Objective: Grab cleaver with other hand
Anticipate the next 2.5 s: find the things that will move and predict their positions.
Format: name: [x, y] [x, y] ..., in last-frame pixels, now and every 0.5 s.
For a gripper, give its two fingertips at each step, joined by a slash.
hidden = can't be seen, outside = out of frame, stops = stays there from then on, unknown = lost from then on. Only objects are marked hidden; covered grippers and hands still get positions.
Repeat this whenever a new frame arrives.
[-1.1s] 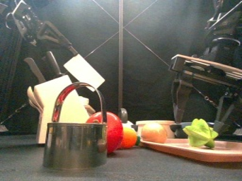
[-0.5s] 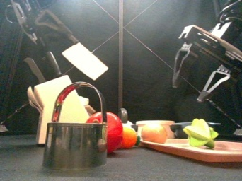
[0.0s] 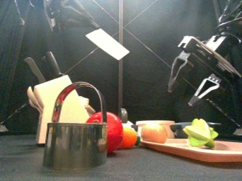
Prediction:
cleaver with dark handle: [102, 39] [101, 23] [107, 15] [113, 27] [135, 51] [160, 65]
robot's left gripper: [85, 25]/[85, 15] [86, 19]/[87, 12] outside [91, 12]/[90, 4] [105, 31]/[103, 25] [126, 47]/[125, 41]
robot's right gripper: [170, 85]/[190, 98] [171, 84]/[189, 97] [168, 79]/[185, 92] [172, 48]/[178, 64] [177, 41]/[177, 58] [182, 42]/[181, 59]

